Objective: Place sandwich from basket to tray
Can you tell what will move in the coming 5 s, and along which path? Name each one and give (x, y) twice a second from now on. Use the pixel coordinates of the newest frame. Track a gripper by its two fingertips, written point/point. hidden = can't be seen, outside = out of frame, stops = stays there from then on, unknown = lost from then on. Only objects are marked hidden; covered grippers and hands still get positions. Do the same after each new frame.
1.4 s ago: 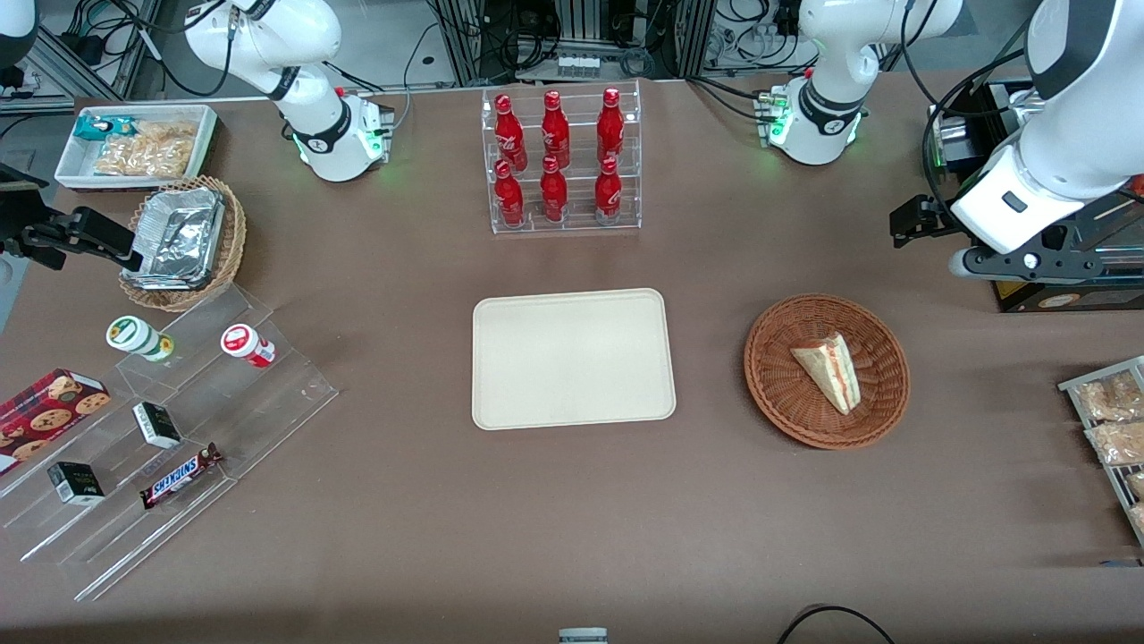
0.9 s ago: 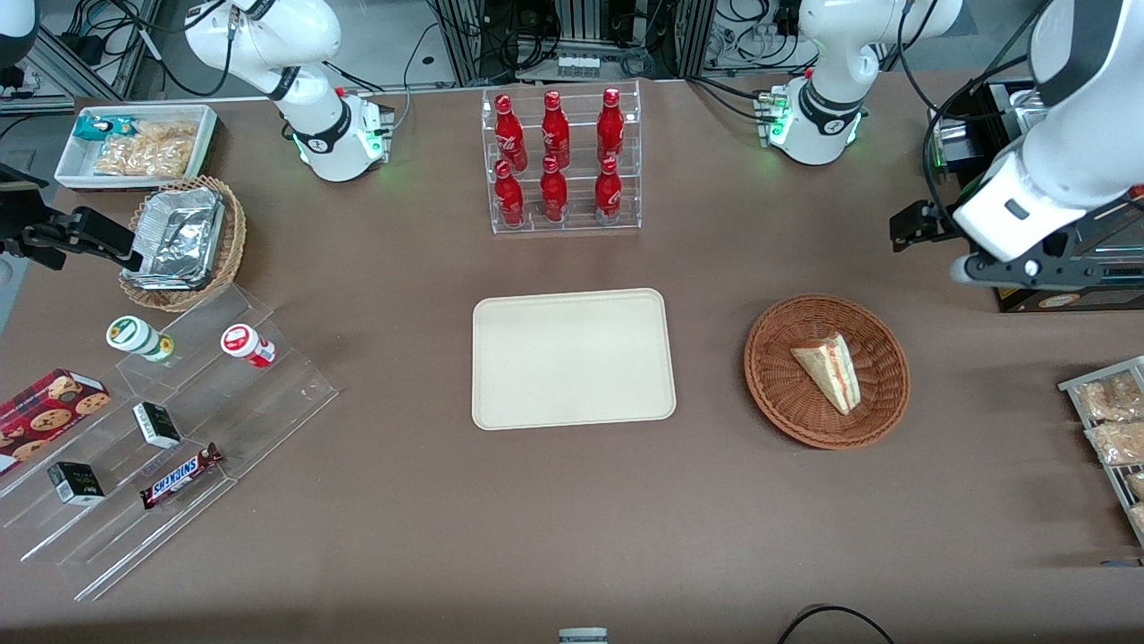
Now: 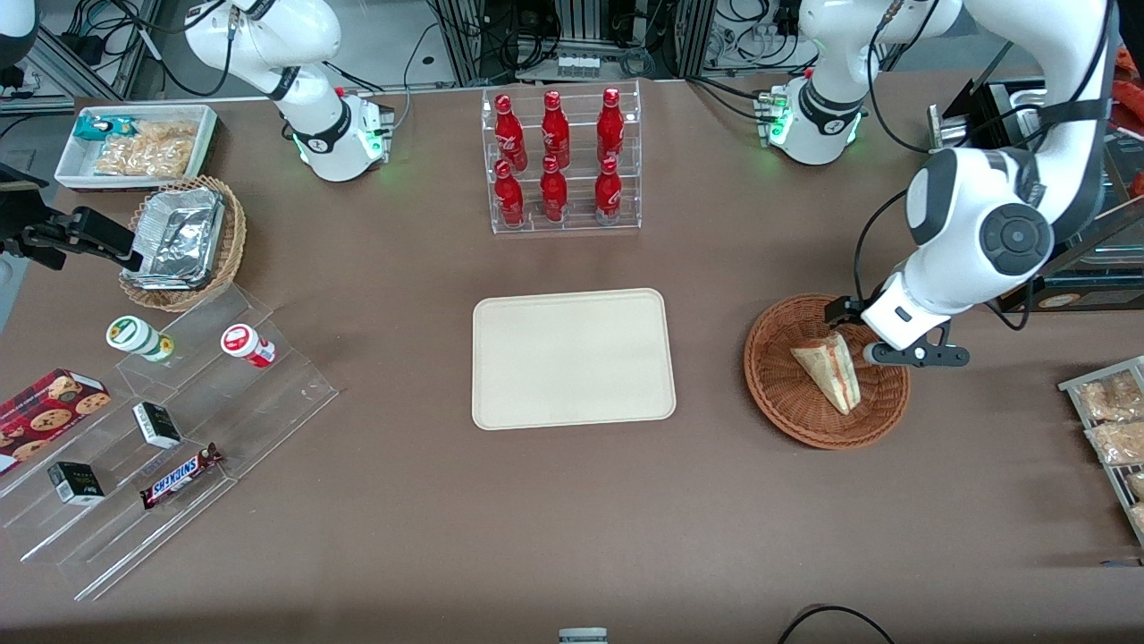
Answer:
wedge sandwich: (828, 370) (828, 370) (828, 370) (828, 370) (819, 367) (746, 365) (655, 364) (600, 362) (578, 363) stops
gripper: (834, 325)/(889, 327) (828, 345)/(870, 323) (819, 366)/(854, 338) (819, 366)/(838, 350) (825, 353)/(835, 348) (751, 341)/(759, 341) (651, 342)/(659, 341) (590, 340)/(598, 339) (571, 347)/(578, 345) (554, 350)/(582, 344) (591, 355)/(643, 346)

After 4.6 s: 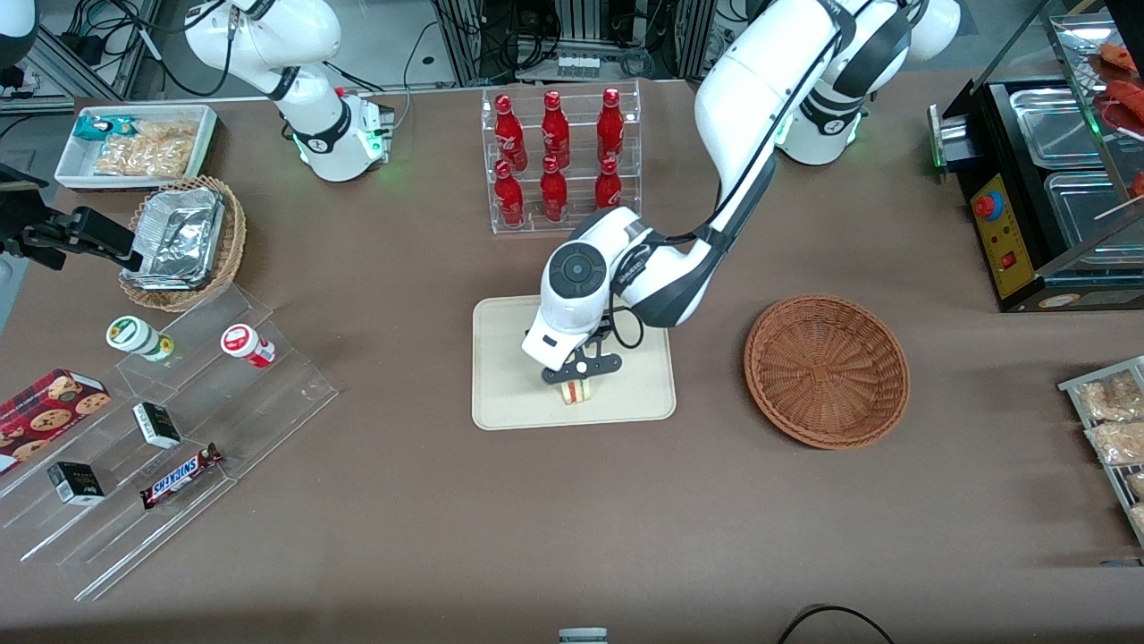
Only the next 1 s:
gripper: (550, 351)/(584, 344) (605, 360)/(657, 350) (684, 374)/(738, 359)

